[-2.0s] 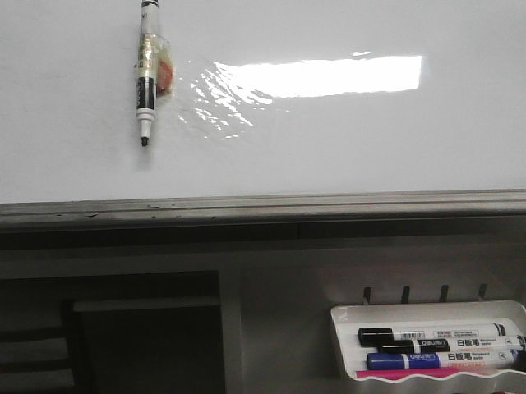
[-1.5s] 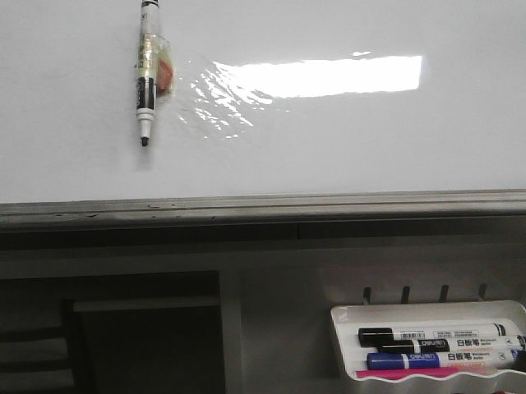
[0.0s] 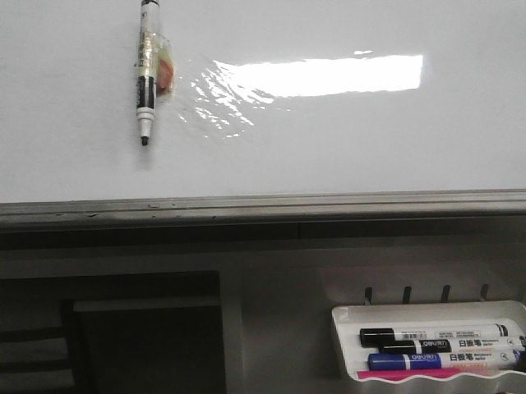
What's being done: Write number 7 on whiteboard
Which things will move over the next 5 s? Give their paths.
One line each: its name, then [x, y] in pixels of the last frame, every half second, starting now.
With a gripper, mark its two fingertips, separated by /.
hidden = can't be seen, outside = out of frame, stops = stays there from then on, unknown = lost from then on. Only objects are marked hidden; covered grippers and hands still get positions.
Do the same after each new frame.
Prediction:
black whiteboard marker with taped red magnet: [150, 70] [150, 70] [150, 70] [150, 70] [150, 70] [155, 68] [190, 67] [293, 108] [302, 109] [302, 108] [327, 73]
left gripper: outside outside outside [70, 60]/[51, 9] [165, 92]/[154, 34] [174, 95]/[180, 41] [195, 105]/[187, 56] [270, 177]/[243, 140] [277, 180]/[251, 143] [276, 178]/[251, 141] outside
right gripper: outside outside outside outside outside outside outside [457, 48]/[432, 0] [373, 80]/[360, 26] [316, 71]/[351, 81] [337, 33]/[377, 54]

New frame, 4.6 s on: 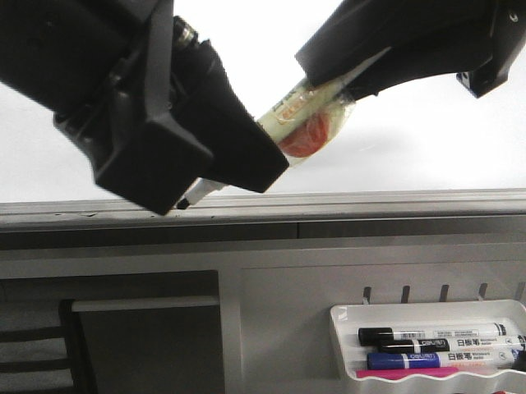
black whiteboard marker with taped red magnet: [302, 108] [334, 64] [374, 6] [342, 12] [324, 16] [353, 36] [357, 90] [338, 101] [334, 40] [337, 45] [341, 49]
left gripper: [276, 178]/[251, 141] outside outside outside outside outside outside outside [256, 99]/[274, 63] [264, 121]/[296, 80] [272, 143]/[318, 98]
right gripper: [305, 70]/[349, 92] [345, 23]/[385, 44] outside outside [342, 0]/[360, 9] [371, 19]/[391, 26] [372, 63]/[397, 81] [359, 68]/[391, 85] [378, 0]/[409, 4] [377, 0]/[410, 9] [377, 0]/[411, 13]

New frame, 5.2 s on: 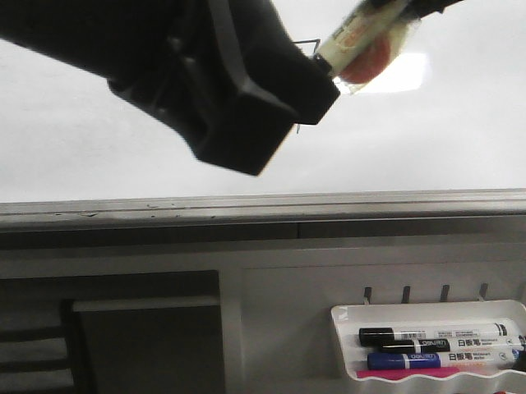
black whiteboard marker with taped red magnet: [342, 51] [193, 15] [104, 23] [122, 36] [140, 49] [154, 60] stops
left gripper: [275, 152]/[327, 105] [215, 8]/[228, 2] [118, 51]/[107, 25] [143, 59]/[139, 24] [168, 67]/[171, 23] [188, 73]/[197, 23] outside outside outside outside outside

